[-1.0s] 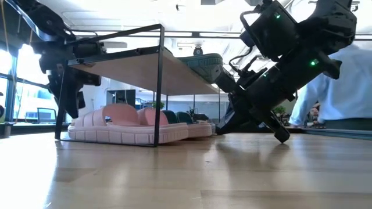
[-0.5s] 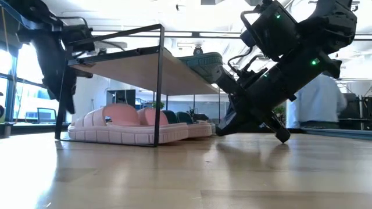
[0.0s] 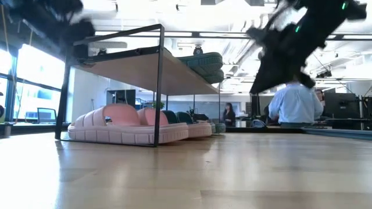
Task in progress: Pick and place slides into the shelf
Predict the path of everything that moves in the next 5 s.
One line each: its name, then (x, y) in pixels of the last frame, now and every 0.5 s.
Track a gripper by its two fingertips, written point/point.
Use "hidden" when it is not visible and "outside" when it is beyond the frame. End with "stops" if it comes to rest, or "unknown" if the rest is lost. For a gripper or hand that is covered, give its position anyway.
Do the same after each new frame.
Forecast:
robot's left gripper: (100, 75)/(100, 75) outside outside outside outside outside (78, 4)/(78, 4) (82, 55)/(82, 55) (86, 71)/(86, 71) stops
robot's right gripper: (250, 99)/(250, 99) outside outside outside outside outside outside (297, 3)/(297, 3) (295, 10)/(295, 10) (291, 17)/(291, 17) (286, 42)/(286, 42)

